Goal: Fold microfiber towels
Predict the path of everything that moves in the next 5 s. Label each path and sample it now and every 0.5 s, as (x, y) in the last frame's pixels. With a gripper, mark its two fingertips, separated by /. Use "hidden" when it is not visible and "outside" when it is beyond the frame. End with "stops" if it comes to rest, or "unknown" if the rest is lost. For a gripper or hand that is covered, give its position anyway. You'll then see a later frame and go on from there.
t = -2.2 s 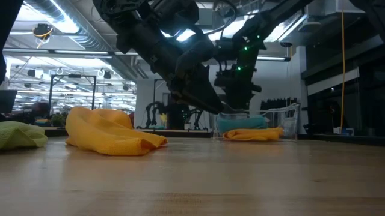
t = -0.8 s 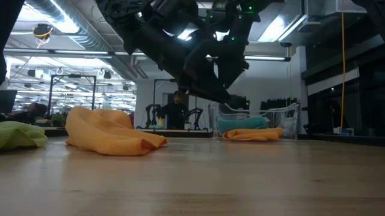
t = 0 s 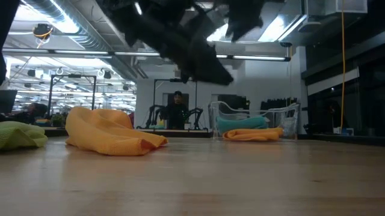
orange microfiber towel: (110, 133) (110, 133) (110, 133) (109, 133) (108, 133) (108, 134) (107, 134) (109, 132) (158, 102) (236, 83) (148, 105)
robot's left gripper: (230, 82)/(233, 79) (170, 38)/(170, 32) (91, 37)/(86, 29) (80, 26)/(73, 18) (86, 26)/(79, 19) (94, 25)/(89, 19) (101, 25)/(97, 18) (101, 25)/(97, 18) (113, 19)/(111, 13) (172, 1)/outside (182, 21)/(182, 18)
robot's right gripper: (228, 37)/(233, 42) (228, 17)/(232, 26) (187, 36)/(192, 51) (170, 135)/(172, 125) (169, 144)/(164, 129) (161, 147)/(155, 130) (159, 147)/(153, 135) (159, 133)/(159, 133) (195, 33)/(195, 33) outside outside

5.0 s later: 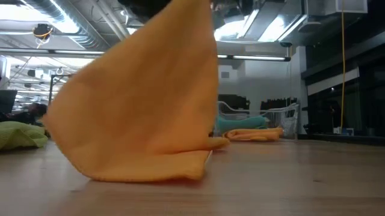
orange microfiber towel: (148, 105) (165, 106) (184, 104) (203, 94) (200, 98) (194, 93) (188, 89) (171, 91) (159, 93) (156, 95) (154, 97)
robot's left gripper: (182, 21)/(182, 18) (203, 1)/outside (191, 57)/(191, 60) (174, 25)/(173, 23) (203, 15)/(207, 15) (188, 16)/(198, 16) (187, 34)/(200, 33) (159, 77)/(169, 79) (127, 96)/(129, 102) (111, 109)/(112, 116) (87, 129)/(86, 137)
robot's right gripper: outside (205, 6)/(205, 7) outside outside (200, 16)/(200, 17) (199, 15)/(199, 15) outside outside outside stops

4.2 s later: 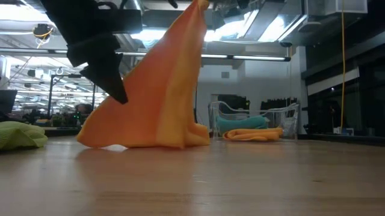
orange microfiber towel: (158, 93) (155, 96) (153, 98) (168, 91) (194, 77) (213, 69) (207, 81) (184, 111) (173, 121) (171, 118) (181, 94)
robot's left gripper: (123, 97)/(125, 102) (99, 120)/(99, 127) (86, 132)/(86, 134) (95, 46)/(95, 46) outside outside (100, 22)/(100, 22) (99, 86)/(99, 86) (103, 80)/(103, 80) (93, 80)/(93, 80) (35, 50)/(35, 50)
robot's right gripper: outside outside (206, 3)/(206, 4) (233, 15)/(233, 15) outside outside (286, 39)/(286, 39) (253, 95)/(253, 95) (253, 77)/(253, 77) (259, 78)/(259, 78) (295, 32)/(295, 32)

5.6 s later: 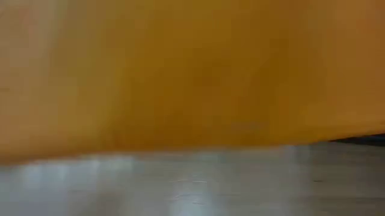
orange microfiber towel: (192, 66) (189, 108) (188, 132) (189, 128) (188, 134) (184, 146) (183, 148) (183, 148) (183, 148) (183, 148) (176, 148)
robot's left gripper: outside (87, 73)/(87, 73) (110, 89)/(110, 89) (80, 86)/(80, 86) (42, 123)/(42, 123) (24, 126)/(12, 126) (86, 73)/(76, 67) (158, 48)/(159, 46) (124, 50)/(120, 50) (119, 41)/(113, 40) (121, 40)/(116, 39)
robot's right gripper: outside (284, 78)/(284, 78) (268, 96)/(268, 96) (303, 100)/(303, 100) (333, 122)/(333, 122) outside/(370, 131) (259, 43)/(257, 50) (221, 73)/(225, 76) (219, 84)/(221, 88) (192, 117)/(201, 121) (203, 132)/(214, 136)

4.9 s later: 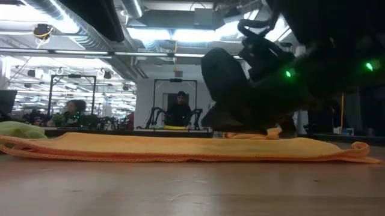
orange microfiber towel: (183, 148) (144, 149) (111, 146) (99, 144) (99, 145) (98, 145) (111, 146) (151, 149) (183, 152) stops
robot's left gripper: (121, 40)/(115, 39) (122, 40)/(117, 39) (122, 40)/(117, 39) (122, 40)/(117, 39) (120, 39)/(114, 37) (87, 34)/(73, 27) (78, 28)/(60, 21) (77, 28)/(59, 22) (90, 29)/(75, 24) (131, 34)/(128, 33) (156, 41)/(160, 37)
robot's right gripper: (202, 127)/(212, 130) (172, 169)/(182, 167) (137, 170)/(140, 167) (133, 136)/(137, 136) (104, 99)/(112, 102) (112, 146)/(123, 148) (86, 175)/(92, 173) (128, 160)/(129, 164) (175, 107)/(174, 111) (252, 63)/(246, 67) (282, 58)/(275, 60)

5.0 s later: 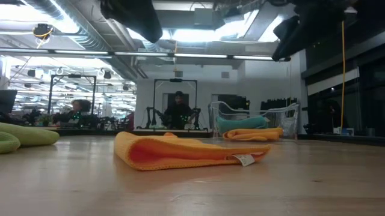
robot's left gripper: (156, 41)/(160, 37) (162, 37)/(166, 31) (131, 35)/(128, 23) (121, 43)/(112, 27) (123, 43)/(112, 26) (125, 42)/(114, 25) (151, 37)/(139, 15) (153, 113)/(124, 118) (152, 149)/(124, 171) (152, 167)/(129, 191) (153, 168)/(140, 184)
robot's right gripper: (282, 58)/(275, 60) (297, 74)/(291, 76) (268, 49)/(264, 54) (248, 78)/(247, 82) (224, 65)/(222, 66) (223, 62)/(219, 65) (245, 44)/(222, 56) (276, 123)/(230, 121) (267, 181)/(228, 165) (261, 181)/(233, 169) (252, 178)/(236, 170)

